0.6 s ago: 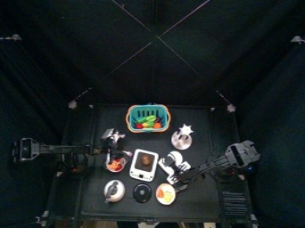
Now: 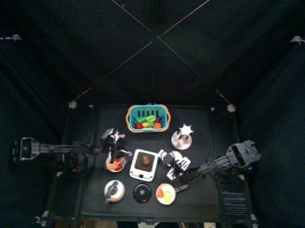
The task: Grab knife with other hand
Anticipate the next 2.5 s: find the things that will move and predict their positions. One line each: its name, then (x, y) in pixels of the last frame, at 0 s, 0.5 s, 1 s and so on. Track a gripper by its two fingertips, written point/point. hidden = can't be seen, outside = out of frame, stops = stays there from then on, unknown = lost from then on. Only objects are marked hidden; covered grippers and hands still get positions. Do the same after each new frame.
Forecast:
toy knife with white blade: (165, 157) (155, 153) (150, 155) stops
robot's left gripper: (127, 149)/(127, 158) (131, 148)/(131, 156) (134, 150)/(134, 157) (137, 150)/(137, 157) (139, 152)/(140, 157) (139, 153)/(139, 156)
robot's right gripper: (174, 166)/(176, 164) (164, 157)/(166, 154) (156, 158)/(158, 155) (154, 159)/(156, 156) (153, 159)/(155, 156) (150, 165)/(153, 157)

